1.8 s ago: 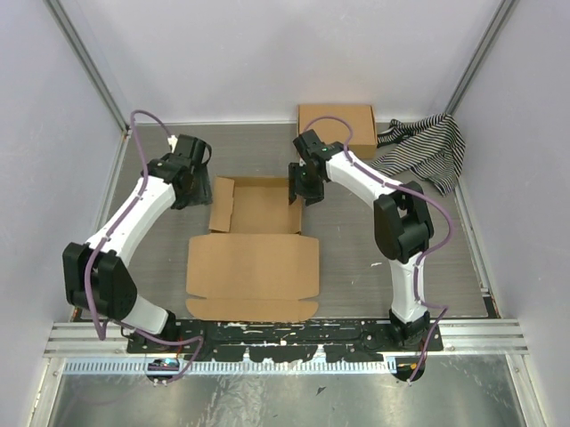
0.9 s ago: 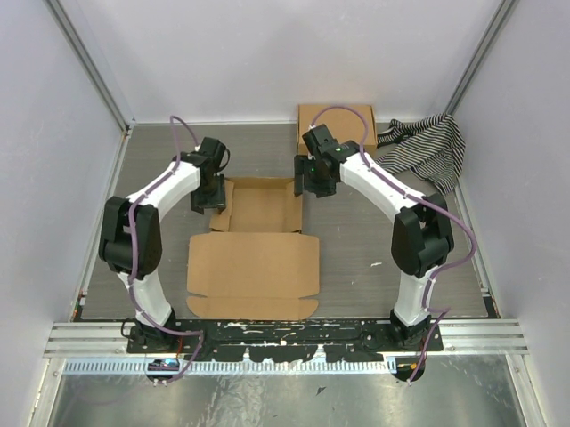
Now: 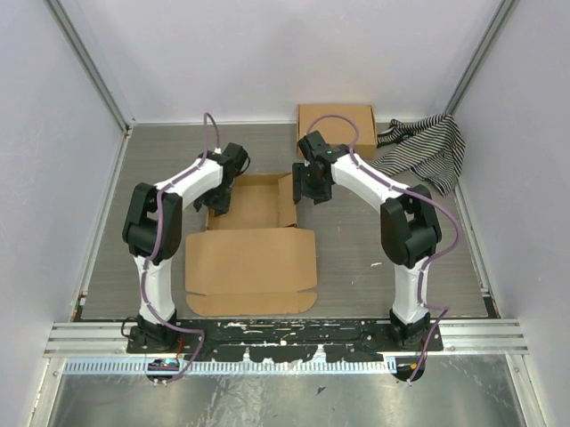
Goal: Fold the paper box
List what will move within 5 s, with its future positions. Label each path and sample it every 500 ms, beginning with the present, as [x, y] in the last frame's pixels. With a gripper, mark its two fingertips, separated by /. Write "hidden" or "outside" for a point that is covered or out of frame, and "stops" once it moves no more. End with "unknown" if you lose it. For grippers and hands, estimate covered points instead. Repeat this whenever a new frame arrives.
brown foldable cardboard box: [251, 248] [251, 248] [256, 248] [267, 252] [272, 254] [272, 254] [272, 254] [260, 256] [252, 259] stops
robot's left gripper: [198, 210]/[214, 213] [193, 199]/[215, 201] [188, 208]/[210, 208] [189, 204]/[208, 203] [188, 202]/[209, 200] [211, 211]/[229, 211] [218, 212]/[230, 212] [214, 207]/[214, 207] [210, 213]/[217, 215] [200, 206]/[218, 208] [189, 205]/[208, 205]
robot's right gripper: [296, 202]/[314, 203] [290, 192]/[308, 192] [297, 203]/[298, 203] [308, 206]/[314, 205] [302, 179]/[315, 175] [294, 167]/[306, 162] [296, 175]/[306, 171] [297, 180]/[307, 177] [295, 180]/[304, 178] [287, 177]/[298, 174] [256, 184]/[268, 175]

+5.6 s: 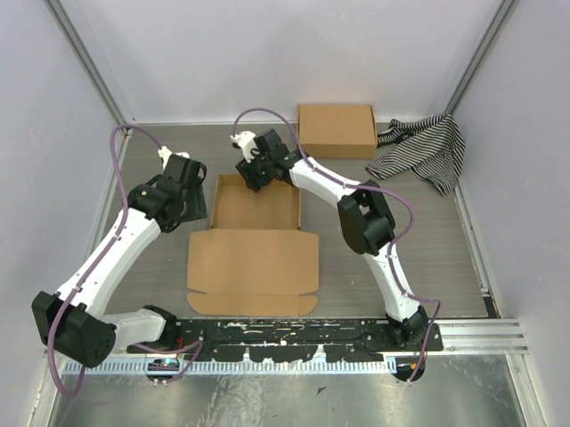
brown foldable cardboard box: [254, 249] [254, 249] [254, 250] [247, 214] [238, 195] [234, 193] [234, 193] [239, 193] [243, 215] stops
robot's left gripper: [181, 214]/[200, 211] [178, 218]/[197, 215] [177, 221]/[196, 218] [181, 221]/[199, 218] [202, 207]/[219, 204] [196, 218]/[218, 206] [196, 221]/[202, 215] [176, 224]/[185, 218] [163, 213]/[176, 203] [172, 222]/[188, 208] [181, 214]/[194, 202]
robot's right gripper: [248, 186]/[259, 175] [243, 176]/[254, 163] [247, 186]/[256, 175] [280, 170]/[282, 170] [272, 230]/[288, 229] [278, 181]/[293, 178] [278, 186]/[291, 183] [289, 201]/[290, 200] [286, 240]/[302, 235] [294, 169]/[314, 170] [284, 181]/[299, 183]

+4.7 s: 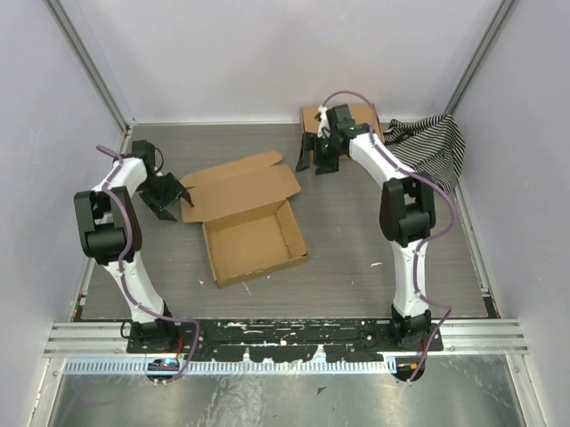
robot's left gripper: [176, 219]/[191, 206] [187, 208]/[197, 199] [195, 193]/[195, 193] [196, 188]/[196, 188] [195, 188]/[195, 188] [195, 188]/[195, 188] [194, 188]/[194, 188] [193, 188]/[193, 188] [193, 189]/[193, 189] [191, 186]/[191, 186] [200, 187]/[200, 187]
robot's right gripper: [296, 171]/[314, 174] [283, 180]/[297, 182] [300, 199]/[318, 200] [282, 224]/[298, 220] [293, 235]/[308, 230] [299, 237]/[300, 236] [299, 237]/[299, 237] [296, 240]/[300, 239] [295, 245]/[311, 240] [301, 191]/[320, 188] [303, 172]/[320, 174]

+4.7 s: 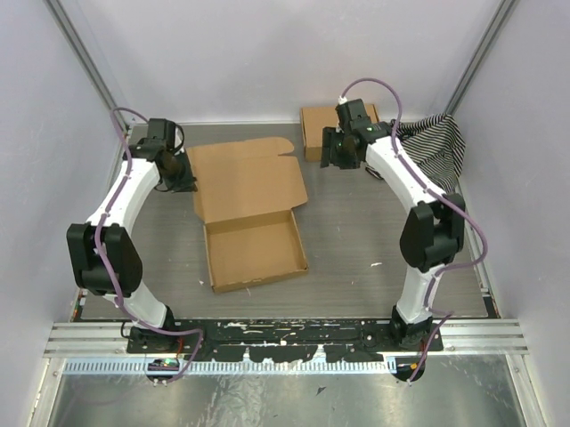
brown foldable cardboard box: [250, 211] [254, 211] [257, 211] [256, 208] [256, 210] [274, 198] [275, 198] [274, 200] [269, 207] [266, 206] [264, 203]
robot's left gripper: [194, 189]/[194, 189] [202, 189]/[202, 189] [203, 187]/[203, 187] [205, 179]/[205, 179] [198, 179]/[211, 179] [186, 158]/[210, 157] [198, 163]/[219, 163] [203, 175]/[219, 175] [216, 171]/[216, 171] [209, 165]/[209, 165] [209, 170]/[209, 170]
robot's right gripper: [320, 167]/[338, 168] [298, 174]/[315, 175] [299, 170]/[304, 171] [296, 166]/[301, 166] [306, 170]/[306, 170] [315, 149]/[315, 149] [315, 151]/[315, 150] [314, 153]/[314, 153] [311, 154]/[314, 153] [311, 164]/[323, 160] [311, 162]/[320, 159]

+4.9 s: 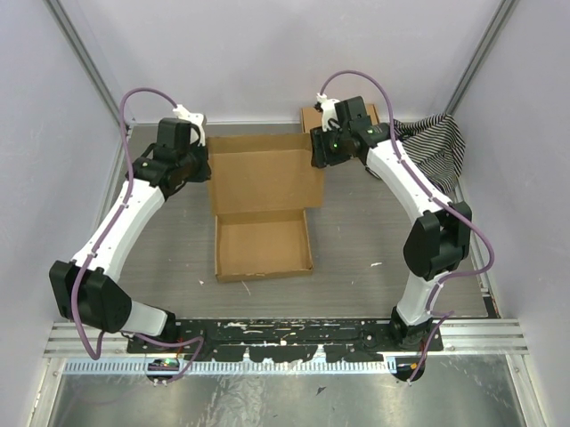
brown foldable cardboard box: [265, 205] [263, 194] [264, 185] [265, 184] [265, 189] [262, 175] [260, 169] [259, 179] [261, 186] [264, 181] [261, 179]
robot's left gripper: [209, 171]/[209, 171] [210, 162]/[210, 162] [214, 151]/[214, 151] [214, 152]/[214, 152] [215, 160]/[215, 160] [211, 145]/[211, 145] [209, 149]/[221, 148] [206, 176]/[217, 174] [220, 183]/[226, 182] [203, 174]/[221, 169] [195, 172]/[212, 170]
robot's right gripper: [312, 164]/[324, 160] [309, 149]/[310, 149] [309, 140]/[310, 140] [302, 133]/[302, 133] [301, 139]/[302, 139] [302, 133]/[302, 133] [298, 125]/[299, 125] [300, 142]/[300, 142] [303, 155]/[304, 155] [306, 146]/[307, 146] [304, 141]/[304, 141]

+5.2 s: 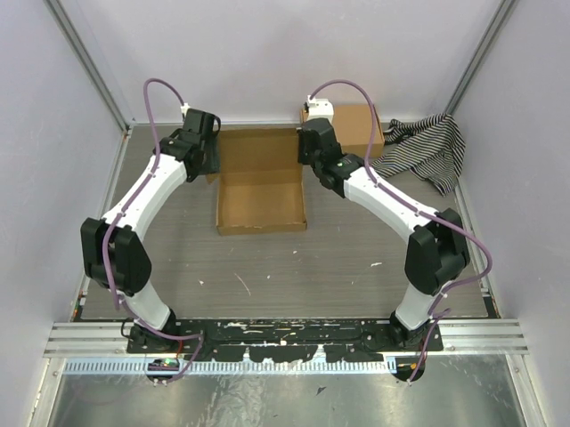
brown foldable cardboard box: [260, 180] [260, 181] [257, 181] [259, 167] [258, 168] [255, 181] [255, 187] [256, 191] stops
robot's left gripper: [196, 170]/[212, 169] [190, 166]/[210, 165] [207, 161]/[207, 161] [213, 168]/[213, 168] [213, 157]/[213, 157] [200, 180]/[214, 178] [170, 207]/[192, 201] [195, 193]/[218, 188] [205, 204]/[225, 199] [192, 203]/[216, 196] [190, 218]/[213, 211]
robot's right gripper: [303, 146]/[304, 146] [302, 142]/[303, 142] [300, 144]/[301, 144] [302, 148]/[303, 148] [296, 132]/[297, 132] [298, 160]/[300, 160] [314, 175]/[334, 176] [301, 168]/[325, 171] [288, 193]/[305, 195] [290, 181]/[315, 184] [290, 210]/[315, 211]

